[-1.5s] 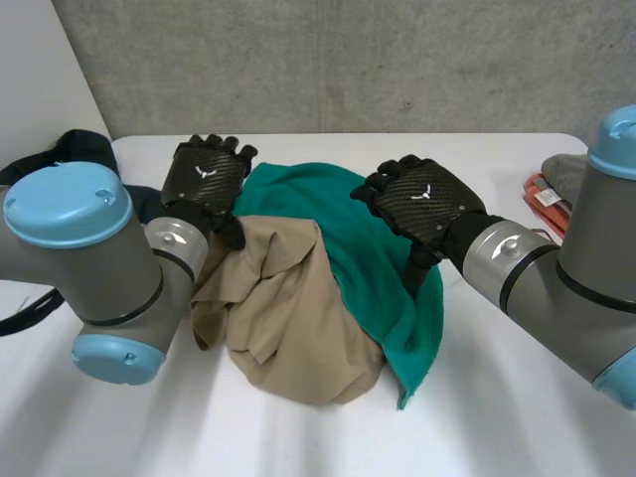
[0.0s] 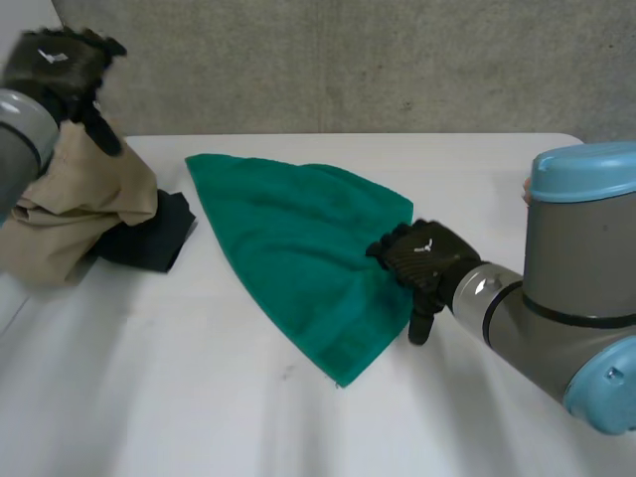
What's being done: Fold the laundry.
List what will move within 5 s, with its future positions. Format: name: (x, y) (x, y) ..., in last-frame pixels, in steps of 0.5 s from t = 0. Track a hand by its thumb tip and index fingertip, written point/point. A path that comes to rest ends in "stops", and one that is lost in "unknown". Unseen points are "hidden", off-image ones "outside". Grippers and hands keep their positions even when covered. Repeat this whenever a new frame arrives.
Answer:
green towel: (306, 250) (331, 227) (356, 203) (394, 195) (399, 238) (357, 281) (359, 263) (374, 171) (389, 80) (389, 54) (367, 127)
tan garment: (70, 204) (75, 206) (79, 208) (87, 211) stops
left black-gloved robot hand: (115, 151)/(123, 52) (157, 191)/(173, 102) (198, 231)/(222, 152) (264, 271)/(277, 200) (238, 221)/(249, 185) (247, 278)/(263, 197) (252, 307)/(261, 230) (218, 196)/(227, 144) (184, 86)/(192, 58) (163, 61)/(173, 40) (162, 162)/(178, 126)
right black-gloved robot hand: (417, 340)/(369, 251) (399, 238)/(368, 177) (381, 137)/(368, 103) (391, 71)/(392, 48) (492, 156)/(484, 124) (478, 271)/(450, 196) (455, 294)/(429, 245) (501, 190)/(480, 154) (547, 86)/(531, 63) (563, 61)/(551, 42) (535, 153)/(524, 126)

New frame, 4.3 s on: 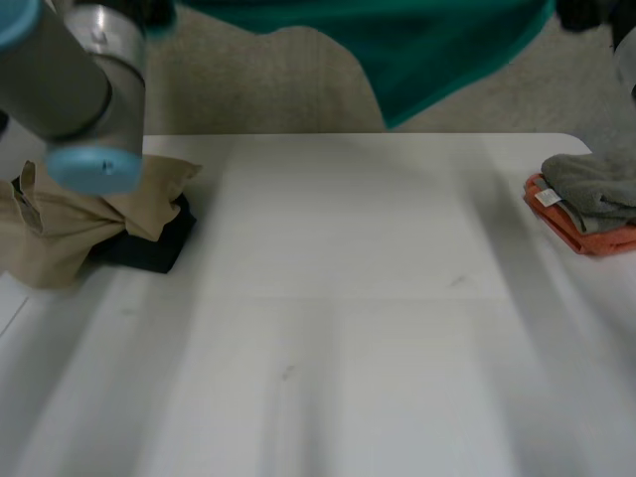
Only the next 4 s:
green towel: (397, 25) (376, 98) (354, 171) (333, 243) (338, 241) (346, 238) (358, 318) (366, 117) (363, 146)
left black-gloved robot hand: (164, 20)/(171, 6) (163, 122)/(176, 92) (161, 223)/(181, 178) (160, 325)/(186, 263) (171, 306)/(202, 252) (195, 280)/(216, 257) (145, 395)/(183, 358) (144, 20)/(152, 6) (189, 142)/(201, 120)
right black-gloved robot hand: (574, 24)/(561, 8) (547, 116)/(535, 92) (519, 209)/(508, 176) (491, 301)/(481, 260) (497, 283)/(489, 262) (498, 286)/(490, 265) (606, 389)/(568, 370) (626, 48)/(618, 28) (561, 176)/(549, 157)

